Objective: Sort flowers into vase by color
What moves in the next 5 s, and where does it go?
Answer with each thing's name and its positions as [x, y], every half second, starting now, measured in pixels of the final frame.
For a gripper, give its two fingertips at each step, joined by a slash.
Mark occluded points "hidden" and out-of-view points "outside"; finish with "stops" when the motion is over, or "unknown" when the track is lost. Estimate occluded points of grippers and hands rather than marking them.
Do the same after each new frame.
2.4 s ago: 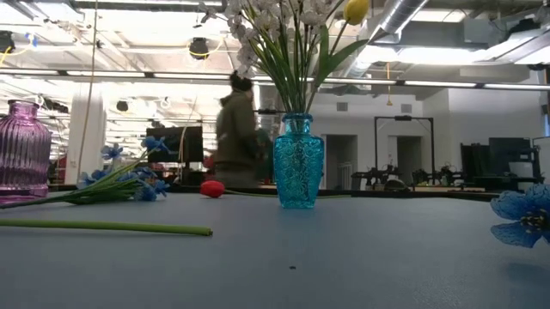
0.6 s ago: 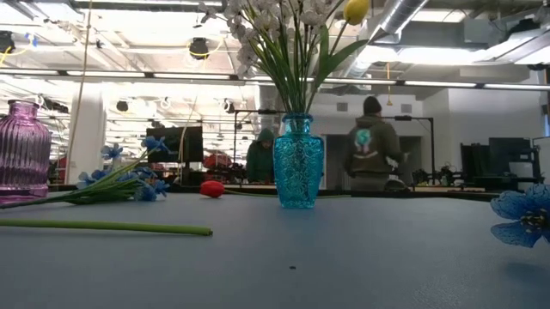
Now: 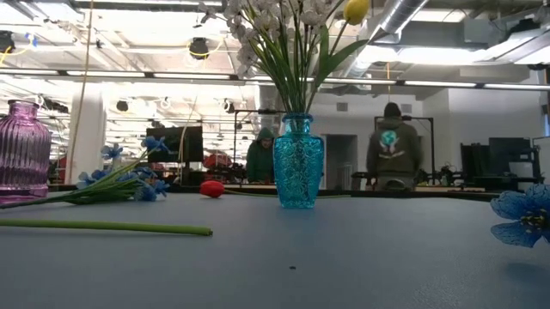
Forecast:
yellow tulip: hidden hidden hidden [273, 30] [277, 37] [280, 49] [281, 61] [282, 72] [284, 84] stops
left gripper: outside outside outside [256, 4]/[256, 0] [273, 8]/[273, 2] [279, 22]/[277, 16] [282, 43]/[281, 37] [286, 64]/[286, 58] [290, 85]/[290, 79] [273, 61]/[278, 45] [226, 33]/[229, 22]

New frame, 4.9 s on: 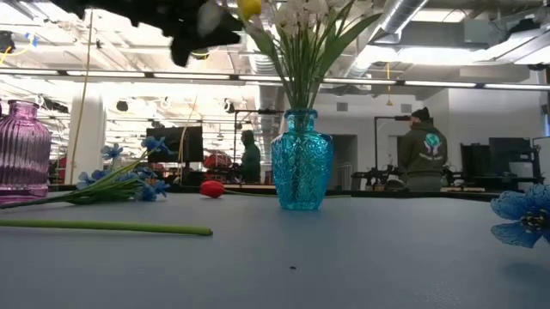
left gripper: [240, 39]/[244, 25] [170, 13]/[169, 9] outside outside outside outside outside outside outside outside outside

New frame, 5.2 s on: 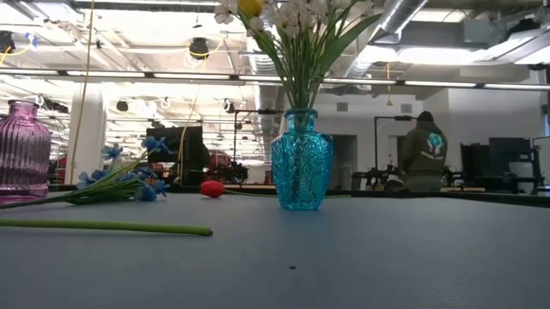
blue flower bunch: hidden hidden hidden hidden hidden [95, 19] [96, 20] [98, 21] [99, 24] [101, 39] [100, 43]
left gripper: outside outside outside outside outside [124, 7]/[118, 2] [113, 19]/[107, 14] [101, 32]/[96, 26] [92, 46]/[87, 39] [89, 65]/[85, 58] [88, 68]/[83, 60]

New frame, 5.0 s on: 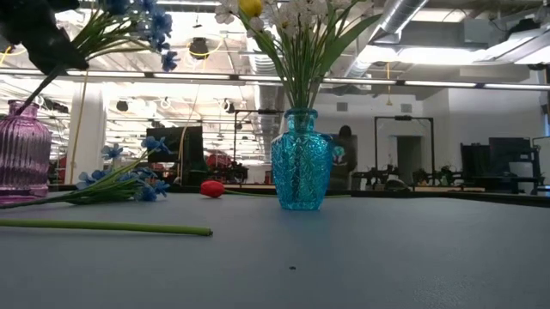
blue flower bunch: [100, 43] [82, 50] [64, 57] [53, 62] stops
flower with long green stem: [103, 227] [103, 227] [103, 227] [103, 227] [103, 227] [104, 225] [115, 223] [159, 221] [322, 60] hidden hidden
right gripper: outside outside outside outside outside [40, 175]/[89, 180] [83, 228]/[90, 223] [191, 225]/[187, 218] [253, 34]/[252, 27] outside outside

